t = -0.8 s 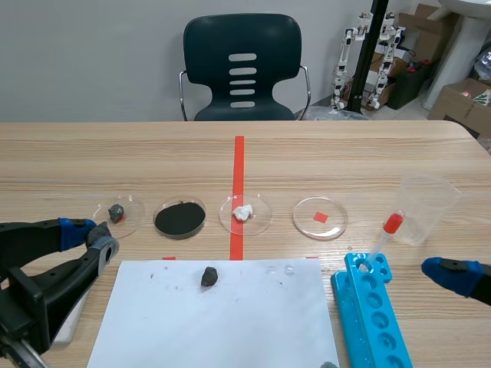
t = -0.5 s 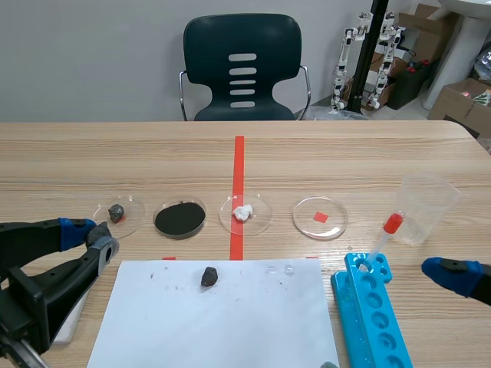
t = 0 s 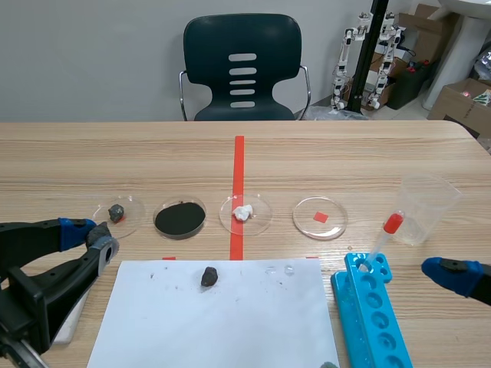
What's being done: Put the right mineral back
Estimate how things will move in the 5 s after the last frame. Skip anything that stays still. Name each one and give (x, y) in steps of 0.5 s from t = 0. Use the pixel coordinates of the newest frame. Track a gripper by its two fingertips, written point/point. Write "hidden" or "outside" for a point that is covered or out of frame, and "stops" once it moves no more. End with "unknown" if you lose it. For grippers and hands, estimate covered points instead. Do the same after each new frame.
robot's left gripper: (95, 232)/(106, 240) (125, 231)/(135, 238) (226, 241)/(236, 246) (286, 245)/(295, 250) (285, 266)/(293, 270) (276, 267)/(284, 271) (257, 237)/(314, 261) (258, 223)/(318, 249) stops

